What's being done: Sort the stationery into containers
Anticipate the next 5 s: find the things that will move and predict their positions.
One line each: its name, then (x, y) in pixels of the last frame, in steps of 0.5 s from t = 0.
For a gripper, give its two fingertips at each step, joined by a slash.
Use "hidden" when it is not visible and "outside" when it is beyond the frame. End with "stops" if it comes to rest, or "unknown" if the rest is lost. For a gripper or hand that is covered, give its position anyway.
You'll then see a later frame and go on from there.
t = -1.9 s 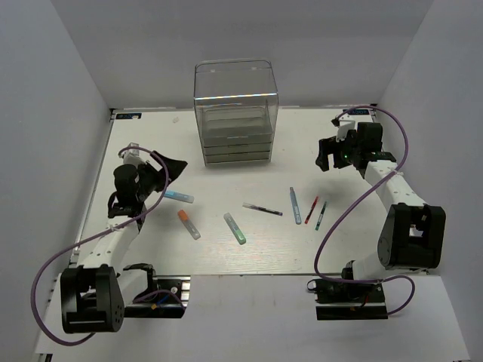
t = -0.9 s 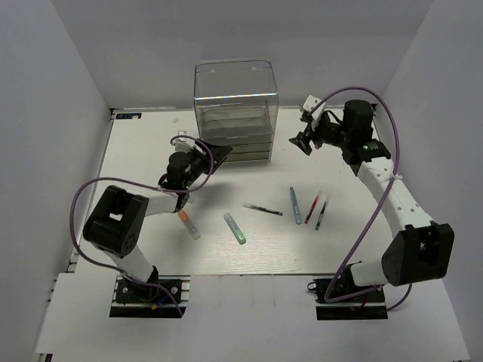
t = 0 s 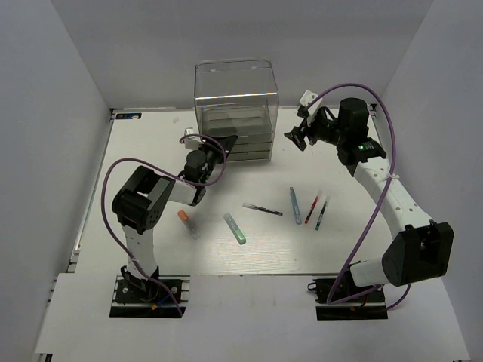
robot's right gripper: (285, 133)/(297, 114) (285, 137)/(297, 119) (285, 141)/(297, 123) (287, 157)/(297, 139) (287, 176)/(298, 160) (288, 190)/(299, 178) stops

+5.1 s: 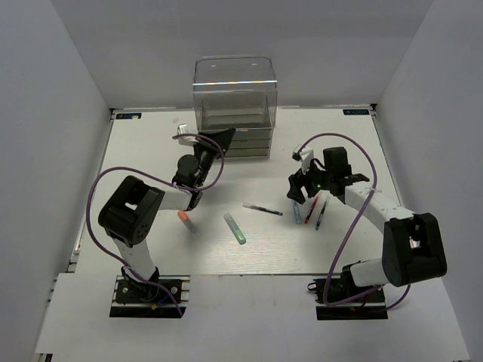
robot's right gripper: (287, 195)/(299, 182) (292, 203)/(304, 193) (284, 201)/(291, 189) (261, 216)/(263, 204) (246, 223)/(249, 210) (236, 227)/(240, 213) (235, 223)/(241, 210) (257, 206)/(265, 195) (280, 192)/(288, 184) (293, 200)/(303, 194) (288, 203)/(298, 198)

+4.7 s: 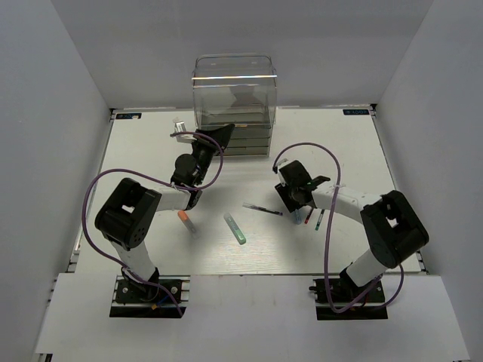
slim blue pen-shaped cutter: (295, 205) (295, 205) (296, 205) (296, 204) (288, 192) hidden (261, 149) (256, 149) (250, 148) (248, 145) (249, 136)
robot's right gripper: (291, 205)/(301, 199) (287, 202)/(298, 197) (290, 197)/(297, 196) (291, 196)/(294, 195) (278, 186)/(280, 183) (265, 172)/(265, 168) (252, 154)/(252, 150) (245, 155)/(245, 151) (242, 155)/(242, 152) (241, 153)/(241, 150) (241, 148)/(241, 145)

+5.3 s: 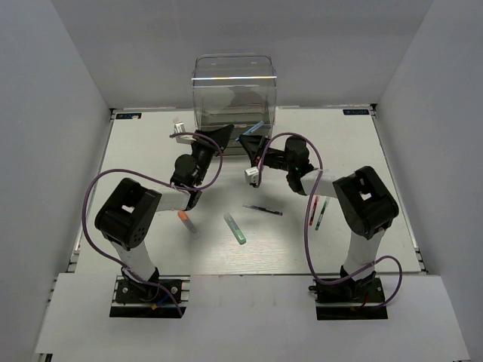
slim blue pen-shaped cutter: (250, 131) (251, 123) (254, 120) (253, 120) (244, 113) stops
robot's left gripper: (230, 126)/(231, 124) (230, 126)/(231, 124) (229, 126)/(231, 124) (228, 124)/(230, 123) (228, 124)/(229, 122) (227, 124)/(228, 122) (224, 135)/(228, 130) (231, 148)/(235, 143) (230, 143)/(234, 138) (230, 139)/(231, 138) (228, 149)/(228, 148)
robot's right gripper: (240, 139)/(240, 136) (241, 126)/(241, 123) (245, 122)/(246, 119) (245, 124)/(246, 120) (247, 131)/(249, 121) (250, 142)/(252, 135) (262, 148)/(267, 138) (280, 159)/(283, 156) (284, 165)/(287, 162) stops

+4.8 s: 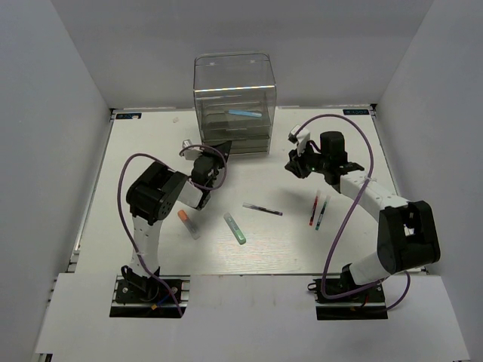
blue highlighter: hidden hidden (178, 196) hidden (178, 196) (178, 196) (179, 192) (186, 173) (203, 145) (213, 135) (220, 132)
clear plastic drawer: (235, 136) (235, 145) stops
robot's left gripper: (229, 143)/(229, 142) (228, 152)/(229, 151) (224, 158)/(229, 149) (216, 182)/(224, 168) (191, 202)/(203, 180) (179, 208)/(188, 189) (184, 200)/(187, 193) (190, 176)/(194, 171) (209, 151)/(212, 146) (220, 141)/(221, 135) (228, 139)/(228, 133)
robot's right gripper: (285, 166)/(288, 164) (284, 170)/(288, 166) (282, 174)/(288, 167) (280, 184)/(284, 175) (277, 188)/(281, 179) (279, 192)/(283, 182) (278, 191)/(282, 182) (277, 191)/(282, 182) (276, 192)/(280, 183) stops

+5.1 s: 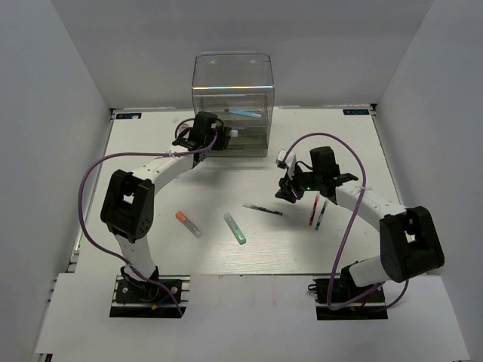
blue highlighter: (222, 132) (220, 132) (223, 139) (224, 142) (224, 142) (224, 142) (224, 142) (224, 142) (224, 142) (224, 142) hidden
green highlighter: (235, 228) (235, 228) (235, 228) (235, 228) (235, 228) (235, 228) (235, 228) (240, 222) (239, 195) hidden hidden
robot's left gripper: (228, 136)/(229, 130) (228, 138)/(228, 129) (228, 140)/(229, 132) (212, 179)/(222, 167) (177, 225)/(197, 208) (169, 242)/(189, 225) (166, 248)/(184, 229) (171, 245)/(187, 226) (174, 241)/(190, 221) (178, 236)/(193, 217) (180, 235)/(195, 216)
robot's right gripper: (275, 195)/(279, 185) (275, 195)/(279, 185) (275, 195)/(278, 186) (256, 202)/(258, 193) (235, 216)/(244, 200) (226, 226)/(240, 212) (229, 227)/(238, 219) (234, 223)/(238, 219) (232, 193)/(235, 188) (233, 147)/(235, 141) (234, 143)/(234, 138)

